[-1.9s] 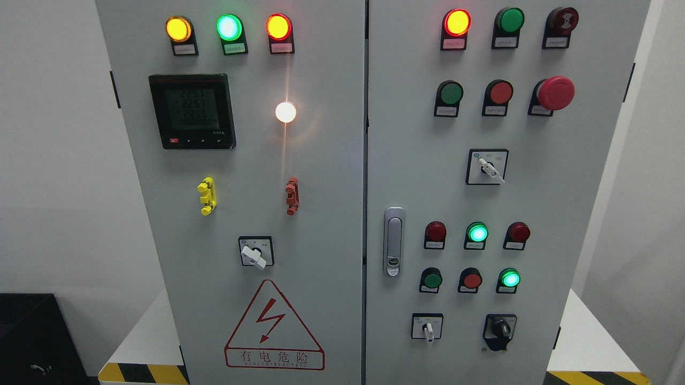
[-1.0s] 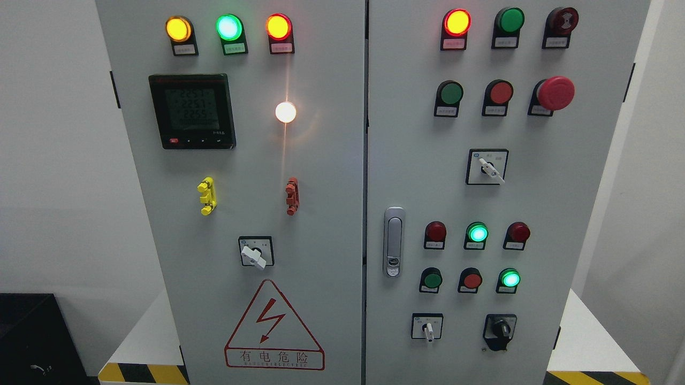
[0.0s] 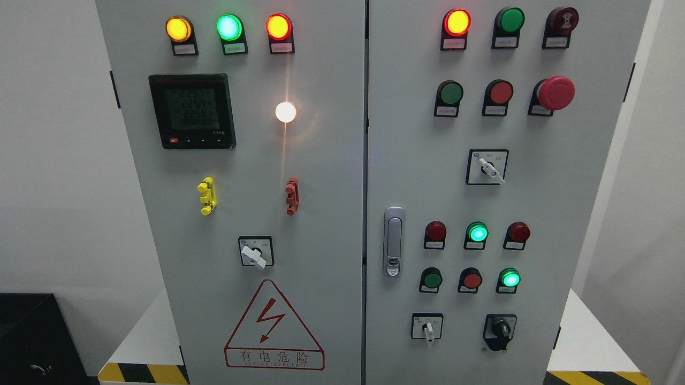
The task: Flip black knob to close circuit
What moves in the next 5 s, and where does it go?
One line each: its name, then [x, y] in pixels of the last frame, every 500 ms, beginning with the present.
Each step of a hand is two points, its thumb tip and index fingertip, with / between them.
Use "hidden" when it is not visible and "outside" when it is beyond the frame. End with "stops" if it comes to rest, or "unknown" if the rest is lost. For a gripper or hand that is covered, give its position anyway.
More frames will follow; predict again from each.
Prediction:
right robot hand: outside outside outside outside outside outside outside outside outside [478, 371]/[520, 368] [484, 354]/[526, 353]

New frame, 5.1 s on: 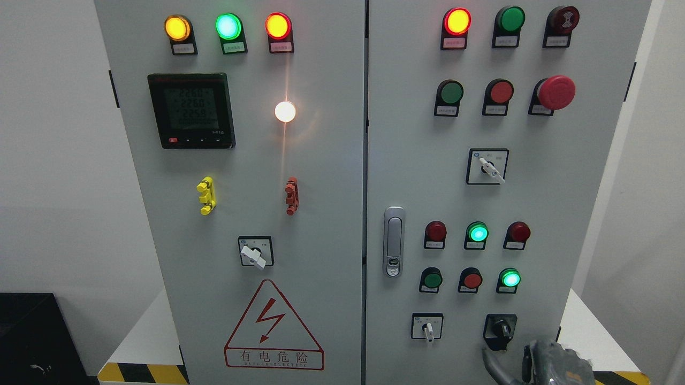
right robot hand: [485, 351]/[528, 350] [489, 344]/[532, 342] [491, 343]/[534, 341] [496, 344]/[539, 342] [500, 345]/[544, 342] [504, 345]/[547, 341] [507, 345]/[550, 340] [507, 345]/[549, 340] [501, 347]/[544, 342] [489, 352]/[532, 348] [477, 357]/[519, 353]

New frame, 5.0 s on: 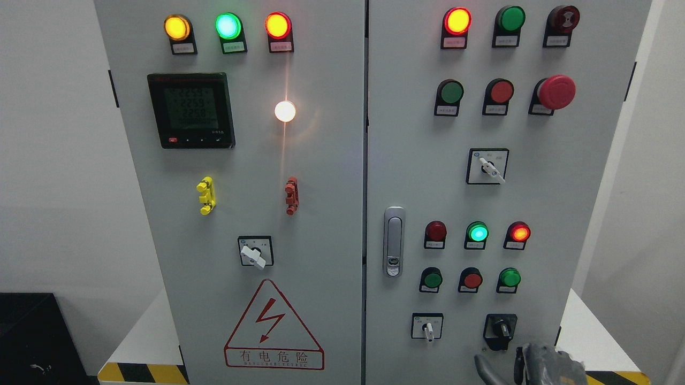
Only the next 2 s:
right robot hand: [477, 357]/[519, 353] [481, 364]/[508, 379] [487, 384]/[495, 381] [498, 384]/[510, 376] outside

